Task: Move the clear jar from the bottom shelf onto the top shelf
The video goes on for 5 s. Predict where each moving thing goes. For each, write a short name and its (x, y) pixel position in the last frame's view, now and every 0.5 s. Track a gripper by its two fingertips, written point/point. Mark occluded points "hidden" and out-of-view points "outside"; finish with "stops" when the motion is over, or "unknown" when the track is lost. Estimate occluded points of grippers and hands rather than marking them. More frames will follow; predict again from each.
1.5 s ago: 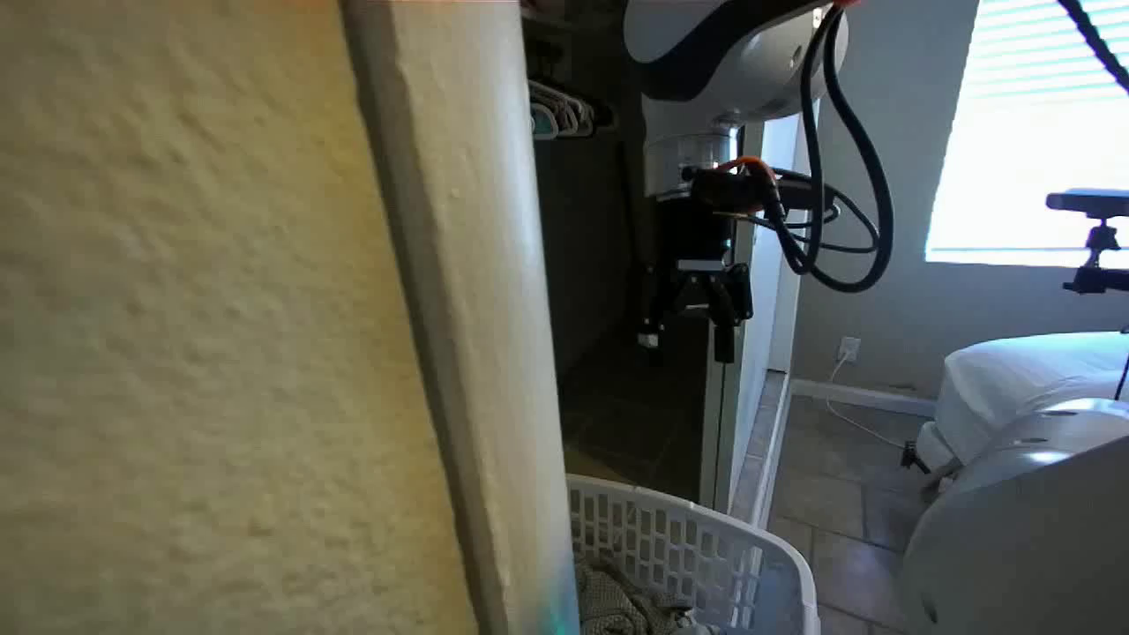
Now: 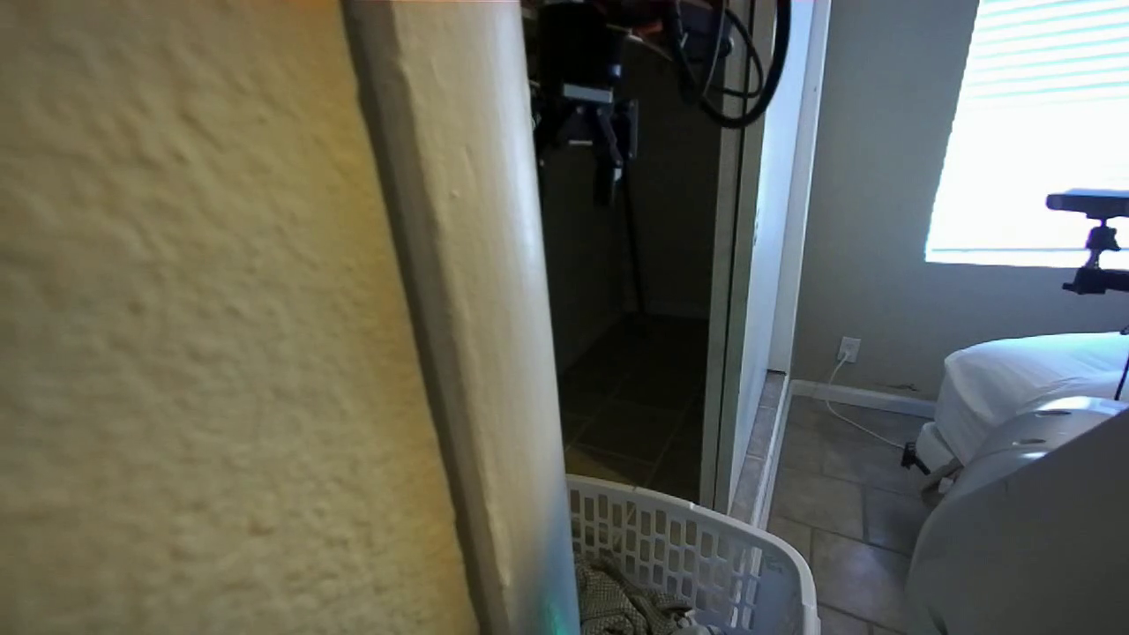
robot gripper: (538, 201)/(603, 205) (495, 181)/(557, 186) (452, 161)/(510, 167) (376, 100)/(427, 107) outside outside outside outside outside outside outside

